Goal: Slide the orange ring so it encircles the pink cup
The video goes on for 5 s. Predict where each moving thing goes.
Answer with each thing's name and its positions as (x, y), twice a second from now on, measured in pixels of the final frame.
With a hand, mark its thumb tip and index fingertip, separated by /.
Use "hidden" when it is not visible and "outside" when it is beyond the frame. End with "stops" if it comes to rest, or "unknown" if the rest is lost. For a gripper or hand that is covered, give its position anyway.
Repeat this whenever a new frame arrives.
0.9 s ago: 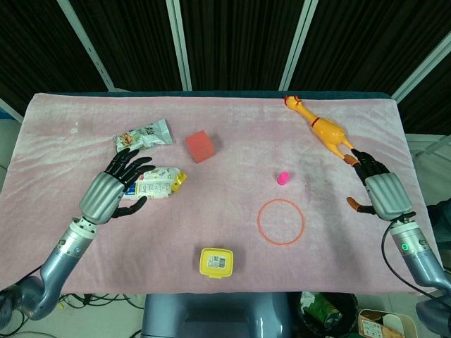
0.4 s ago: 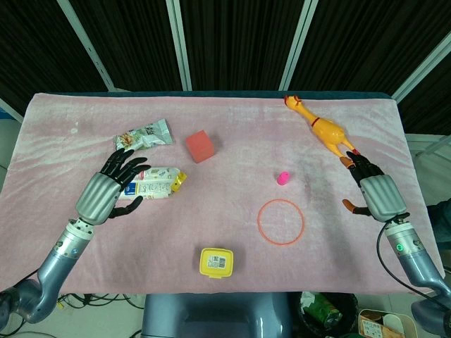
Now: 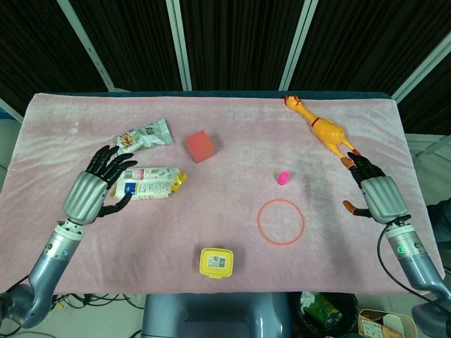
left robot hand: (130, 193)/(137, 163) (68, 212)/(67, 180) (36, 239)/(33, 207) (43, 240)/(42, 209) (44, 240)/(42, 209) (44, 240)/(44, 210) (43, 241)/(42, 210) (42, 240)/(41, 209) stops
right robot hand: (344, 201)/(341, 158) (354, 221)/(352, 177) (328, 258)/(324, 215) (299, 261)/(294, 243) (293, 249)/(290, 237) (292, 244)/(290, 237) (290, 245)/(289, 240) (288, 245)/(288, 241) (288, 244)/(288, 241) (287, 244)/(288, 241) (289, 241)/(290, 238)

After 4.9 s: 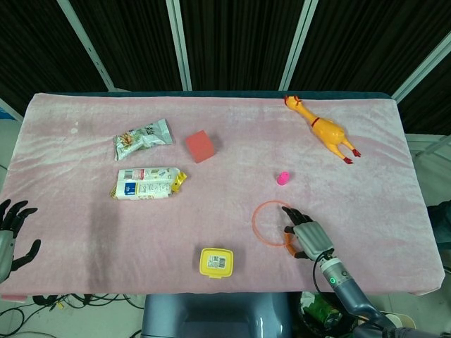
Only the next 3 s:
orange ring: (275, 223) (287, 203) (297, 182) (295, 169) (291, 177) stops
left robot hand: (39, 240)/(37, 209) (39, 240)/(37, 209) (38, 240)/(37, 209) (36, 239)/(34, 209) (34, 239)/(32, 208) (32, 239)/(30, 208) (30, 239)/(27, 208)
right robot hand: (287, 244)/(288, 242) (297, 226)/(298, 223) (307, 207)/(308, 204) (303, 190)/(304, 188) (300, 196)/(301, 193) (302, 203)/(298, 192) (321, 207)/(317, 178)

